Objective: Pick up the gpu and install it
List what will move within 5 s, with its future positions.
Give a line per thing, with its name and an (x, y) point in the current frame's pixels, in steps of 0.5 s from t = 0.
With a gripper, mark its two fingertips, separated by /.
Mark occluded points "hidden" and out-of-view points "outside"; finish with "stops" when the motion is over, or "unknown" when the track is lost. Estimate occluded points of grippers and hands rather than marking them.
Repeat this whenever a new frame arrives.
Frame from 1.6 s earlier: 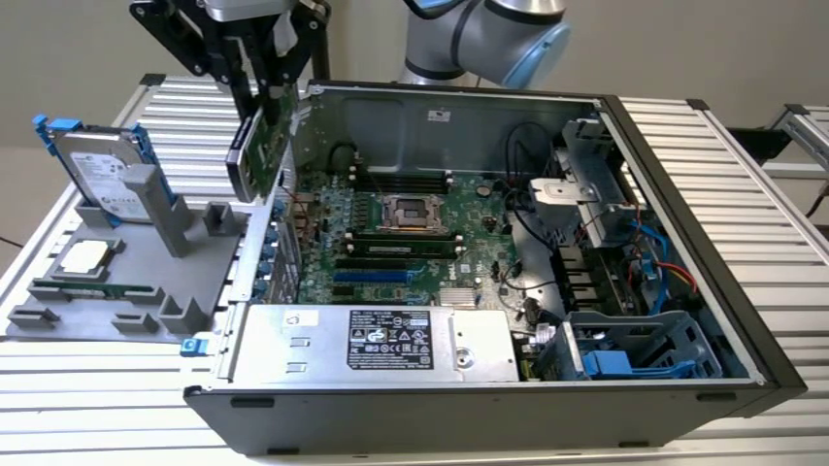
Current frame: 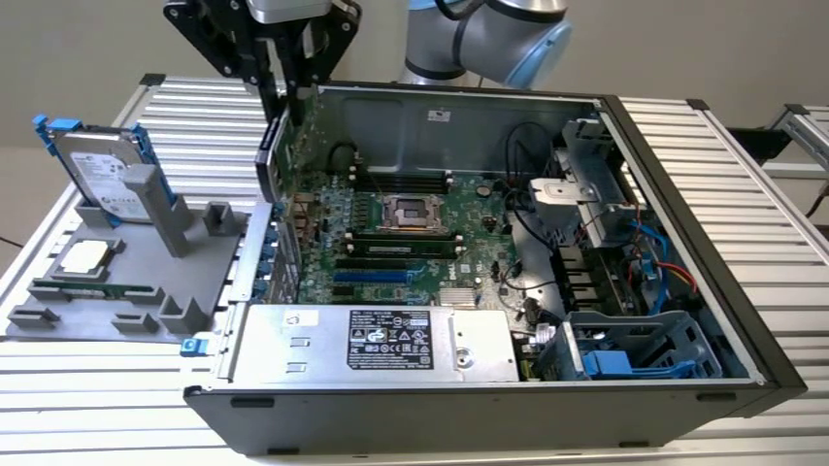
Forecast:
graphics card: (284, 141) (289, 141) (296, 141) (304, 141) (311, 141) (316, 141) stops
gripper: (289, 120)/(289, 120) (296, 120)/(296, 120) (304, 120)/(304, 120) (311, 121)/(311, 121) (319, 121)/(319, 121) (326, 121)/(326, 121) stops

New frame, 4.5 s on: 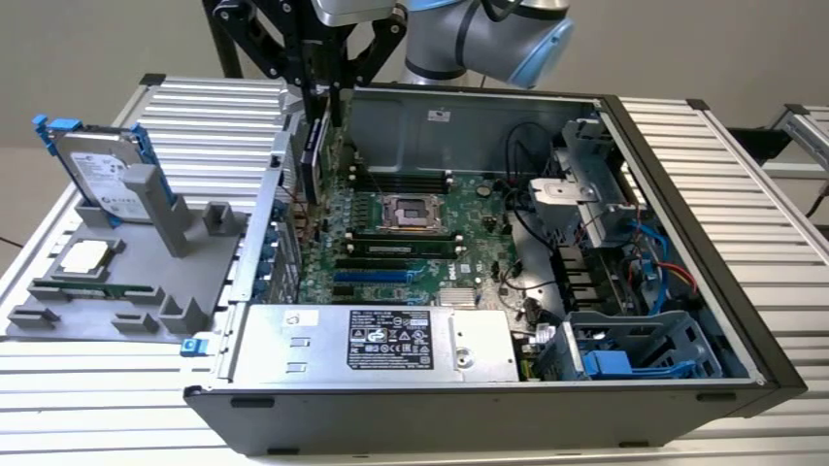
graphics card: (320, 141) (320, 141) (321, 141) (323, 141) (333, 141) (344, 141) (354, 141) (363, 142) (373, 142) (383, 142) (391, 142)
gripper: (328, 121)/(328, 121) (328, 121)/(328, 121) (328, 121)/(328, 121) (330, 121)/(330, 121) (338, 121)/(338, 121) (351, 122)/(351, 122) (364, 122)/(364, 122) (375, 122)/(375, 122) (383, 123)/(383, 123) (390, 123)/(390, 123) (396, 123)/(396, 123)

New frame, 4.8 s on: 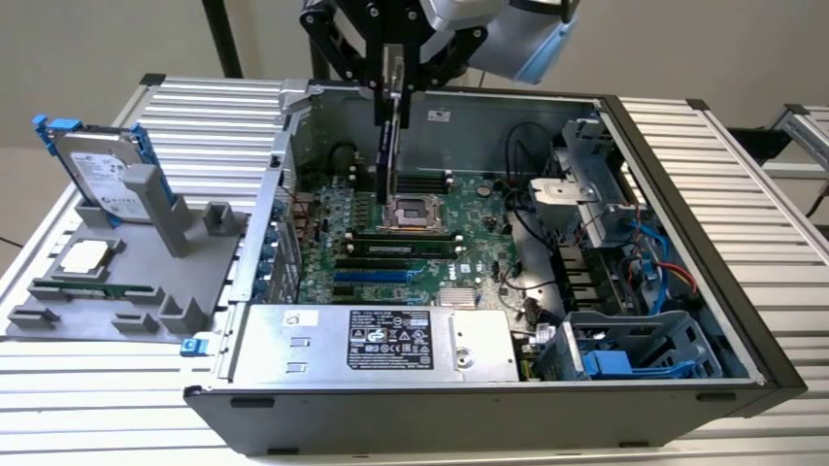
graphics card: (389, 142) (395, 142) (402, 142) (407, 142) (409, 142) (410, 142) stops
gripper: (393, 123)/(393, 123) (400, 123)/(400, 123) (406, 123)/(406, 123) (412, 123)/(412, 123) stops

